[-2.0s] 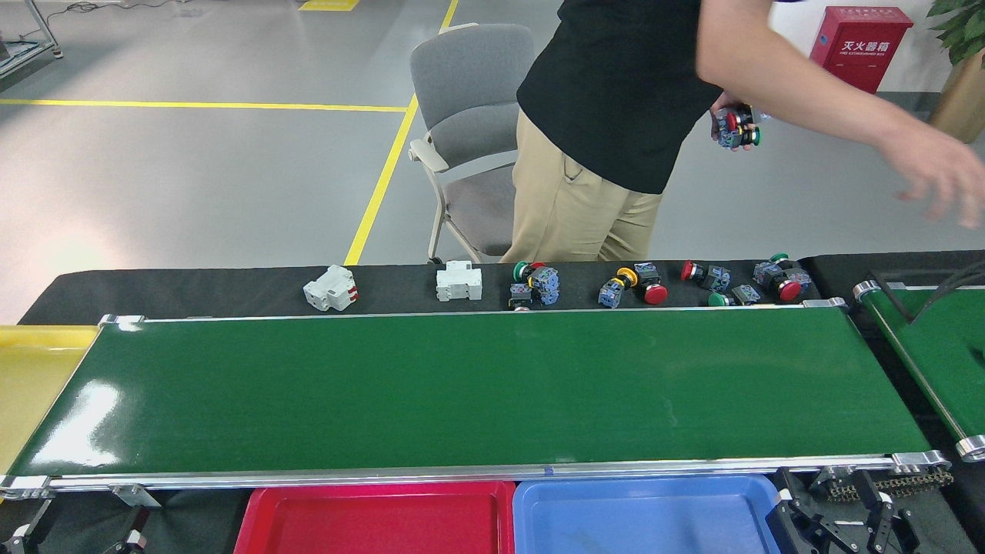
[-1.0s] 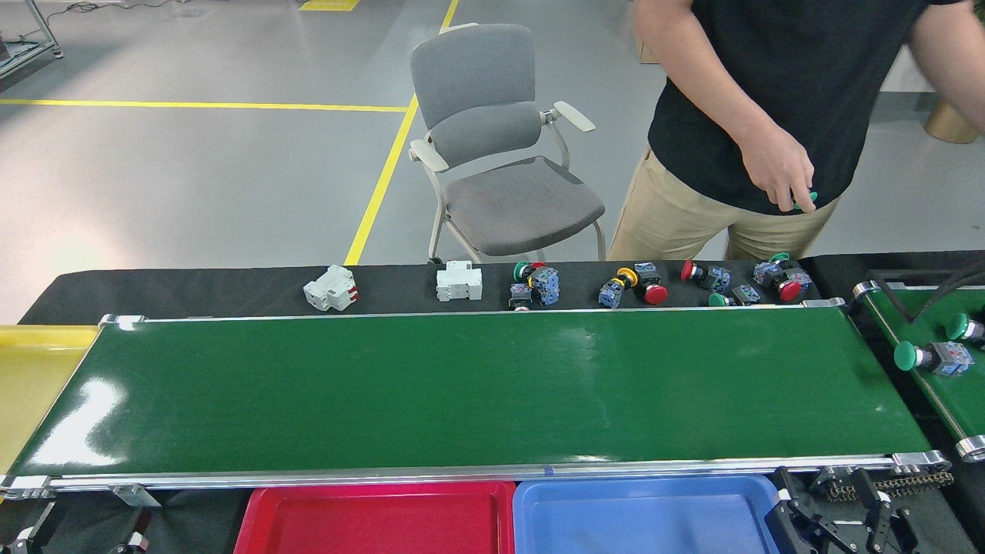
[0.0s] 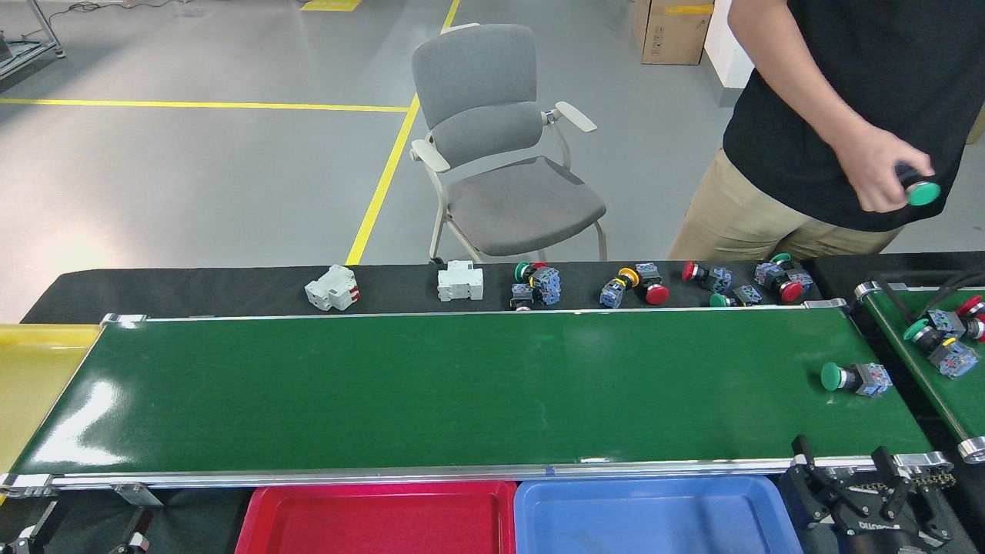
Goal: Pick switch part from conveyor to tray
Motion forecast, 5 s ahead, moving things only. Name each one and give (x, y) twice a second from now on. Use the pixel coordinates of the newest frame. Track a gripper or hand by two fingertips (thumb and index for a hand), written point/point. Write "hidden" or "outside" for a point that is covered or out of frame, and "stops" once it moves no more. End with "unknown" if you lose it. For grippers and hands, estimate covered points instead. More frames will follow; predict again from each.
green push-button switch: (856, 377) (827, 379) (796, 380) (765, 379) (699, 357) (505, 480) (473, 538) (483, 548) stops
green push-button switch: (940, 346) (872, 374) (844, 376) (816, 376) (784, 377) (753, 378) (722, 380) (687, 379) (655, 379) (626, 380) (591, 380)
red push-button switch: (956, 317) (920, 336) (876, 379) (848, 382) (818, 384) (787, 386) (755, 386) (720, 385) (688, 387) (657, 388) (618, 383)
red push-button switch: (980, 320) (960, 326) (948, 340) (926, 353) (861, 377) (819, 386) (788, 387) (754, 387) (721, 387) (691, 388) (659, 387)
green mushroom-button switch: (916, 183) hidden hidden (982, 359) (961, 367) (886, 388) (840, 395) (805, 395) (773, 395) (744, 396) (713, 397)
yellow push-button switch: hidden hidden hidden hidden (982, 329) (967, 339) (942, 345) (899, 352) (864, 368) (837, 378) (808, 380)
green mushroom-button switch: (790, 272) (790, 272) (790, 273) (791, 279) (785, 285) (850, 253) hidden (966, 342) (950, 343) (876, 364) (838, 373)
red push-button switch: (706, 275) (706, 275) (707, 276) (714, 279) (713, 281) (851, 234) hidden (982, 312) (969, 320) (953, 332) (942, 346)
red push-button switch: (777, 280) (777, 280) (776, 280) (769, 283) (756, 283) hidden hidden hidden hidden (982, 339) (971, 350)
green push-button switch: (736, 297) (736, 297) (736, 297) (736, 297) (717, 297) (917, 231) hidden hidden hidden hidden (974, 326)
red push-button switch: (546, 285) (546, 285) (546, 285) (546, 285) (546, 285) (546, 285) (546, 285) (546, 285) (546, 285) (551, 285) (567, 283)
yellow push-button switch: (619, 288) (619, 288) (619, 288) (619, 288) (619, 288) (619, 288) (619, 288) (619, 288) (619, 288) (614, 287) (712, 287)
red push-button switch: (651, 283) (651, 283) (651, 283) (651, 283) (651, 283) (651, 283) (651, 283) (651, 283) (651, 283) (639, 284) (745, 286)
hand on the left: (931, 169)/(902, 202) outside (693, 215)/(685, 231) (736, 266)/(738, 292) (722, 280)/(704, 301) (852, 225)/(836, 249) (951, 254)/(947, 270) (881, 237)/(875, 253) (677, 217)/(659, 233) (564, 259)/(534, 271) (561, 273)/(524, 279)
hand on the right: outside outside (790, 246)/(817, 284) (763, 254)/(788, 280) (740, 266)/(773, 285) (917, 216)/(931, 239) outside (940, 218)/(945, 229) (786, 229)/(797, 257) (622, 265)/(638, 293) (710, 276)/(731, 293)
robot's left gripper: (67, 508)/(146, 514) (70, 508)/(147, 514) (79, 508)/(155, 515) (86, 506)/(162, 514) (87, 504)/(162, 512) (87, 505)/(162, 512) (72, 504)/(150, 507) (67, 502)/(146, 503) (67, 504)/(146, 504) (67, 503)/(146, 503) (77, 499)/(155, 501)
robot's right gripper: (874, 458)/(799, 448) (897, 428)/(822, 408) (835, 403)/(766, 386) (800, 387)/(737, 373) (740, 345)/(714, 340) (498, 463)/(461, 496) (490, 472)/(441, 526) (725, 399)/(660, 401) (788, 469)/(717, 465) (683, 417)/(617, 418) (626, 383)/(565, 386)

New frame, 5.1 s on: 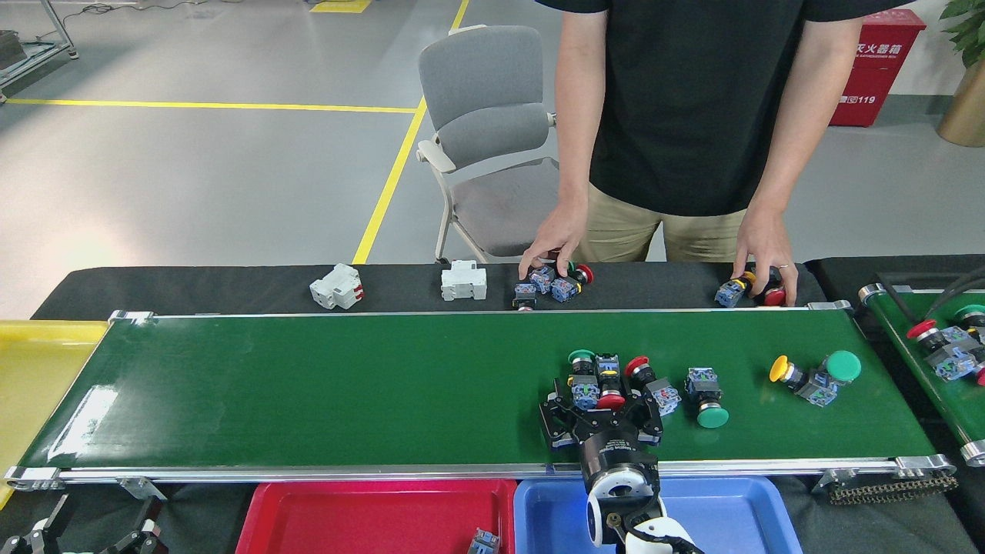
green push-button switch: (583, 380) (551, 377) (440, 514) hidden hidden hidden hidden hidden hidden hidden hidden
red push-button switch: (610, 382) (578, 378) (468, 494) hidden hidden hidden hidden hidden hidden hidden hidden
red push-button switch: (653, 386) (624, 388) (588, 388) (555, 388) (521, 388) (489, 388) (458, 389) (429, 388) (396, 388) (366, 388) (351, 423)
green mushroom-button switch: (706, 397) (674, 397) (640, 397) (608, 398) (575, 399) (542, 399) (510, 399) (479, 399) (445, 399) (412, 397) (389, 396)
yellow push-button switch: (802, 380) (771, 380) (739, 381) (708, 382) (675, 382) (642, 382) (610, 383) (578, 377) (542, 398) (481, 513) (449, 531)
green mushroom-button switch: (833, 374) (805, 375) (771, 375) (740, 376) (705, 375) (671, 374) (642, 371) (626, 349) (589, 353) (553, 356) (524, 356)
red push-button switch: (940, 349) (859, 369) (827, 370) (796, 371) (764, 371) (732, 371) (703, 372) (674, 372) (640, 371) (606, 371) (576, 371)
red push-button switch: (968, 352) (899, 373) (865, 378) (835, 379) (802, 379) (769, 379) (738, 380) (708, 380) (674, 379) (639, 379) (609, 379)
green push-button switch: (974, 326) (949, 334) (915, 340) (849, 340) (783, 332) (753, 333) (725, 334) (697, 334) (666, 334) (633, 333) (605, 334)
green push-button switch: (542, 277) (580, 292) (726, 262) hidden (959, 363) (913, 382) (859, 417) (827, 415) (791, 415) (754, 414) (723, 416)
red push-button switch: (571, 283) (602, 290) (739, 246) hidden hidden (964, 356) (926, 368) (875, 403) (842, 403) (806, 401) (777, 404)
yellow push-button switch: (736, 288) (735, 277) (825, 205) hidden hidden hidden (970, 340) (931, 340) (874, 348) (830, 345) (798, 346)
red push-button switch: (771, 286) (766, 282) (840, 228) hidden hidden hidden hidden (972, 316) (953, 330) (933, 344) (899, 371)
red-capped black switch: (522, 297) (522, 297) (522, 297) (522, 297) (522, 297) (532, 291) (563, 280) (622, 277) hidden hidden hidden
white circuit breaker: (335, 288) (335, 288) (335, 288) (335, 288) (335, 288) (400, 279) (545, 261) (606, 259) hidden (978, 344) (952, 352)
white circuit breaker: (462, 282) (462, 282) (462, 282) (462, 282) (462, 282) (514, 263) (622, 228) (631, 257) hidden hidden hidden
hand on the left: (562, 274)/(523, 279) (618, 288)/(596, 304) (847, 273)/(835, 294) (833, 276)/(829, 287) (524, 236)/(495, 246) (436, 266)/(390, 273) (566, 251)/(536, 277) (616, 243)/(602, 283) outside (710, 202)/(696, 222) (672, 202)/(660, 215)
hand on the right: (736, 277)/(757, 292) (734, 264)/(754, 284) (834, 205)/(828, 239) outside (664, 222)/(665, 251) (534, 220)/(541, 262) (617, 205)/(637, 246) (640, 239)/(639, 274) outside outside outside
robot's left gripper: (77, 500)/(155, 501) (78, 502)/(155, 503) (78, 502)/(156, 503) (80, 500)/(157, 502) (80, 500)/(157, 502) (80, 501)/(157, 502) (119, 483)/(192, 496) (316, 427)/(376, 449) (344, 409)/(403, 424) (341, 390)/(397, 400) (363, 396)/(363, 396)
robot's right gripper: (610, 378)/(570, 380) (576, 369)/(550, 375) (453, 522)/outside (534, 410)/(476, 442) (774, 455)/(705, 452) (722, 444)/(654, 447) (661, 393)/(598, 395) (593, 368)/(555, 371) (561, 378)/(529, 386) (491, 482)/(436, 530) (552, 415)/(495, 445)

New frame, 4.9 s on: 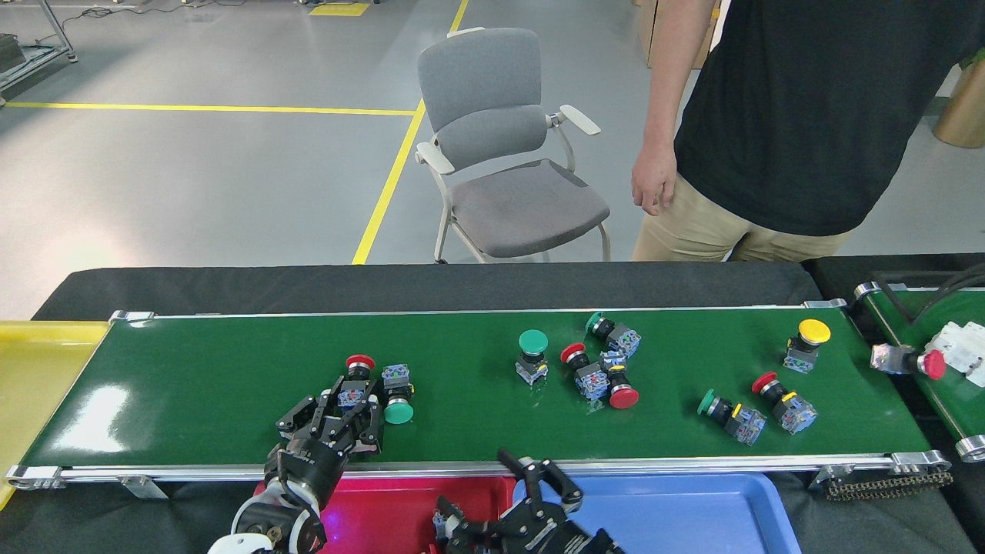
red push-button switch: (354, 385) (345, 519) hidden hidden hidden hidden hidden hidden hidden hidden hidden
green mushroom-button switch: (397, 394) (367, 402) (343, 402) (312, 400) (282, 398) (260, 401) (284, 459) (340, 514) (357, 499) (362, 492) (363, 489)
green mushroom-button switch: (532, 356) (501, 357) (474, 359) (442, 358) (412, 357) (382, 356) (350, 357) (320, 358) (288, 360) (261, 357) (233, 352)
red push-button switch: (585, 371) (555, 372) (530, 374) (496, 372) (466, 366) (435, 362) (404, 363) (375, 364) (344, 365) (318, 361) (295, 338)
red push-button switch: (617, 379) (587, 382) (562, 382) (529, 382) (507, 380) (473, 425) (416, 526) (409, 537) stops
green push-button switch: (613, 334) (585, 336) (560, 337) (530, 335) (503, 335) (474, 335) (444, 337) (416, 337) (387, 338) (361, 337) (335, 335)
green push-button switch: (733, 415) (699, 419) (673, 420) (639, 420) (608, 418) (575, 417) (539, 418) (508, 419) (475, 419) (444, 417) (411, 415)
red push-button switch: (785, 403) (755, 405) (727, 406) (693, 406) (660, 406) (627, 406) (593, 406) (562, 408) (529, 408) (498, 405) (471, 404)
yellow push-button switch: (806, 345) (778, 348) (754, 348) (723, 349) (691, 348) (660, 348) (628, 349) (598, 349) (567, 349) (538, 350) (510, 352)
red push-button switch: (908, 362) (875, 393) (850, 395) (816, 397) (784, 396) (752, 396) (719, 397) (689, 397) (656, 397) (625, 395) (594, 393)
red-capped black switch: hidden (982, 337) (945, 351) (900, 371) (867, 374) (835, 376) (805, 377) (775, 377) (744, 377) (713, 377) (680, 376)
white circuit breaker: (962, 351) (925, 355) (887, 377) (853, 380) (823, 380) (792, 380) (761, 381) (732, 382) (700, 382) (670, 381) (637, 379)
white circuit breaker: hidden hidden hidden hidden hidden (957, 346) (932, 350) (899, 361) (870, 369) (841, 371) (808, 371)
hand on the left: (670, 200)/(656, 214) (679, 206)/(671, 218) (673, 199)/(662, 212) (651, 206)/(642, 224) (601, 195)/(595, 210) (594, 190)/(589, 202) (619, 190)/(613, 202) (632, 196)/(626, 210) (641, 200)/(635, 214) stops
hand on the right: outside (966, 231)/(977, 256) (864, 246)/(875, 257) (808, 231)/(817, 242) outside outside (753, 175)/(763, 189) (789, 206)/(799, 216) (783, 205)/(783, 216) (781, 208)/(780, 219) (776, 210)/(775, 220)
robot's left gripper: (361, 383)/(362, 383) (333, 492)/(375, 531) (257, 510)/(318, 532) (176, 456)/(249, 461) (253, 406)/(315, 415) (265, 390)/(278, 390) (280, 430)/(287, 432) (283, 510)/(339, 548) (158, 468)/(227, 475) (219, 385)/(279, 392) (232, 356)/(290, 355)
robot's right gripper: (493, 460)/(438, 505) (736, 410)/(670, 411) (759, 466)/(689, 468) (573, 392)/(511, 404) (517, 371)/(509, 373) (473, 388)/(464, 392) (466, 474)/(418, 524) (662, 389)/(607, 399) (702, 409)/(640, 412) (569, 351)/(514, 361) (508, 350)/(504, 351)

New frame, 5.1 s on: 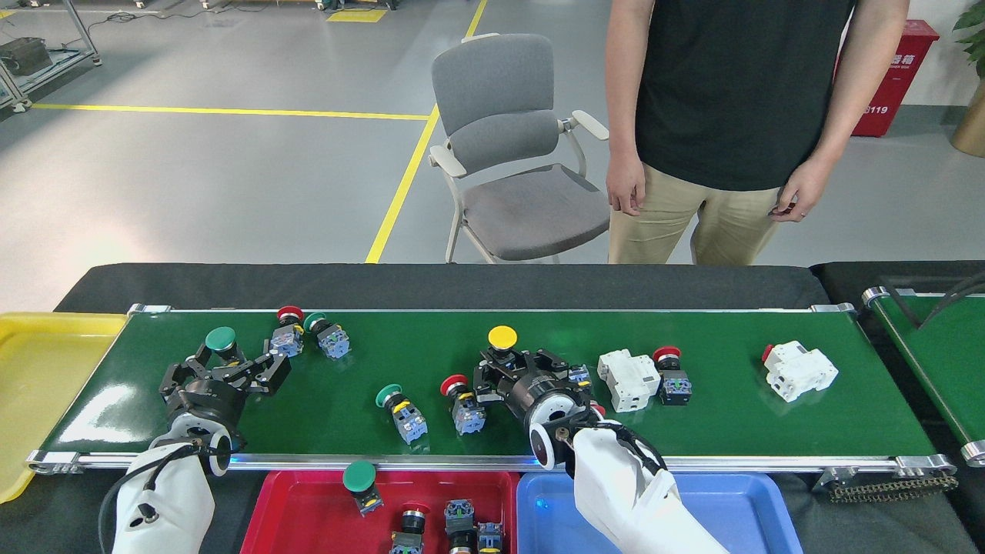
green mushroom-button switch: (225, 351) (213, 355) (275, 476) (348, 531) stops
red push-button switch: (288, 331) (259, 333) (233, 337) (204, 337) (170, 339) (145, 338) (119, 338) (76, 355) (63, 359) (50, 362) (45, 365)
green push-button switch: (328, 334) (293, 336) (271, 336) (242, 336) (207, 337) (183, 336) (159, 333) (131, 334) (101, 339) (80, 358) (76, 360)
green push-button switch: (402, 414) (364, 414) (336, 415) (302, 416) (265, 417) (238, 415) (229, 421) (273, 492) (315, 541) (322, 551) (322, 551)
red push-button switch: (463, 403) (421, 409) (393, 409) (359, 411) (322, 411) (293, 410) (276, 429) (307, 528) hidden hidden hidden
yellow push-button switch: (502, 352) (481, 422) (462, 507) (463, 514) (462, 516) (462, 515) (463, 514) (459, 523) hidden hidden hidden
red push-button switch: (585, 392) (547, 393) (520, 395) (488, 397) (451, 397) (422, 397) (390, 396) (358, 397) (328, 396) (292, 397) (259, 399)
red-capped black switch: (671, 376) (636, 374) (611, 377) (581, 377) (545, 377) (518, 375) (490, 390) (470, 464) (471, 495) stops
white circuit breaker: (628, 379) (593, 379) (568, 380) (538, 380) (500, 382) (473, 380) (438, 374) (400, 375) (369, 376) (334, 376) (302, 377)
white circuit breaker: (799, 371) (766, 368) (742, 371) (713, 371) (676, 371) (648, 371) (615, 371) (586, 372) (555, 372) (522, 372) (488, 372)
robot's left gripper: (219, 348)/(272, 344) (228, 347)/(232, 346) (284, 462)/(328, 496) (279, 492)/(334, 532) (202, 460)/(270, 470) (195, 424)/(259, 428) (231, 408)/(238, 409) (265, 467)/(270, 470) (265, 528)/outside (166, 497)/(237, 500) (212, 432)/(275, 439)
robot's right gripper: (501, 354)/(496, 355) (478, 411)/(466, 420) (490, 451)/(449, 501) (671, 372)/(619, 385) (701, 404)/(637, 410) (554, 374)/(499, 390) (485, 374)/(478, 377) (484, 453)/(460, 480) (530, 409)/(484, 452) (715, 418)/(651, 424) (778, 444)/(709, 441)

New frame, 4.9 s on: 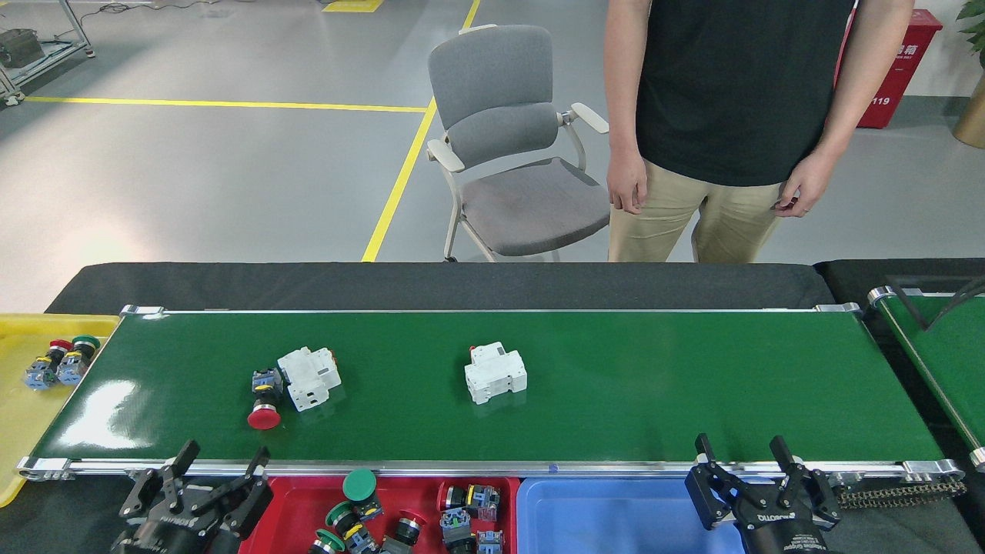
green push-button switch: (488, 545) (488, 545) (488, 545) (488, 545) (488, 545) (488, 545) (485, 545) (473, 545) (460, 546) stops
green mushroom-button switch: (362, 495) (360, 495) (360, 495) (360, 495) (360, 495) (360, 496) (357, 497) (346, 501) (330, 508) stops
yellow push-button switch: (457, 532) (454, 532) (454, 532) (454, 532) (454, 532) (454, 532) (451, 532) (441, 532) (428, 535) stops
green mushroom-button switch: (349, 529) (348, 531) (348, 531) (348, 531) (348, 531) (348, 531) (345, 532) (333, 537) (319, 543) stops
red push-button switch: (46, 365) (42, 366) (42, 366) (42, 366) (41, 366) (38, 368) (36, 369) (15, 384) (3, 397) stops
red push-button switch: (400, 537) (399, 537) (399, 537) (399, 537) (399, 537) (398, 537) (396, 538) (387, 540) (373, 544) stops
green push-button switch: (77, 360) (72, 362) (72, 362) (72, 362) (72, 362) (69, 363) (66, 365) (45, 378) (14, 395) (16, 394) (22, 392)
green push-button switch: (322, 551) (322, 551) (322, 551) (322, 551) (322, 551) (322, 551) (320, 551) (309, 552) (294, 552) (295, 552) hidden
red push-button switch: (266, 399) (231, 400) (223, 399) (267, 503) (277, 543) (275, 546) (274, 546) (263, 551) (251, 552) (252, 552) hidden
red-capped black switch: (468, 500) (466, 500) (466, 500) (466, 500) (466, 500) (466, 500) (464, 500) (452, 500) (437, 503) stops
white circuit breaker: (309, 377) (275, 378) (262, 368) (244, 366) (214, 366) (182, 366) (151, 366) (125, 359) (89, 361) (103, 328) (308, 383)
white circuit breaker: (496, 372) (459, 372) (428, 374) (398, 374) (366, 376) (332, 376) (299, 376) (251, 384) (199, 396) (184, 397) (157, 398)
hand on the left: (643, 198)/(636, 212) (639, 198)/(633, 212) (639, 198)/(633, 212) (639, 198)/(633, 212) (642, 197)/(634, 211) (638, 196)/(632, 210) (636, 198)/(630, 212) (619, 197)/(612, 211) (593, 196)/(586, 209) (594, 195)/(589, 208) (600, 194)/(595, 208)
hand on the right: (779, 206)/(777, 215) (774, 205)/(773, 214) (774, 205)/(773, 214) (774, 205)/(773, 214) (775, 203)/(774, 212) (772, 203)/(771, 212) (770, 203)/(768, 214) (751, 197)/(748, 208) (722, 191)/(719, 202) (723, 191)/(721, 202) (730, 191)/(727, 202)
robot's left gripper: (197, 446)/(263, 452) (198, 406)/(258, 407) (224, 402)/(227, 402) (237, 514)/(292, 549) (203, 488)/(265, 507) (136, 431)/(203, 429) (140, 388)/(205, 380) (125, 362)/(165, 354) (101, 371)/(112, 368) (121, 336)/(123, 336) (288, 413)/(288, 413)
robot's right gripper: (774, 443)/(705, 441) (783, 452)/(713, 449) (787, 452)/(717, 449) (819, 468)/(746, 460) (830, 465)/(755, 457) (830, 465)/(755, 457) (828, 466)/(754, 457) (826, 465)/(752, 457) (810, 462)/(738, 459) (825, 462)/(751, 458) (840, 469)/(765, 463)

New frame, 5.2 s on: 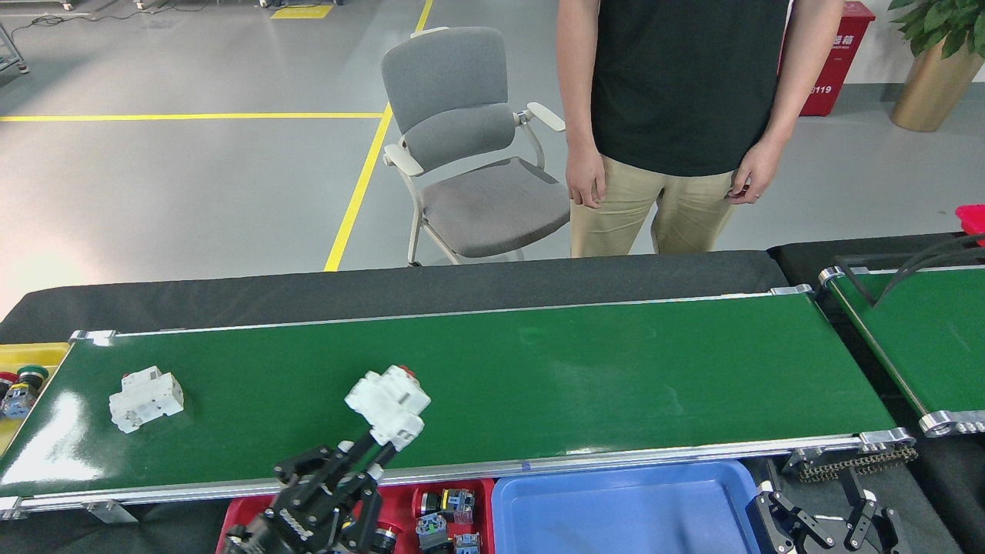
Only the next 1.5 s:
white circuit breaker: (388, 406) (571, 514) hidden hidden
white circuit breaker: (146, 399) (112, 403) (79, 404) (54, 402)
hand on the left: (602, 194)/(597, 208) (602, 193)/(596, 206) (614, 176)/(604, 186) (590, 141)/(579, 152)
hand on the right: (733, 191)/(729, 202) (730, 189)/(728, 202) (745, 181)/(742, 189) (745, 199)/(749, 207)
robot's left gripper: (383, 440)/(384, 441) (544, 533)/outside (444, 465)/(499, 511) (82, 498)/(159, 491)
robot's right gripper: (847, 472)/(771, 464) (847, 473)/(772, 465) (858, 481)/(783, 471) (810, 468)/(739, 465)

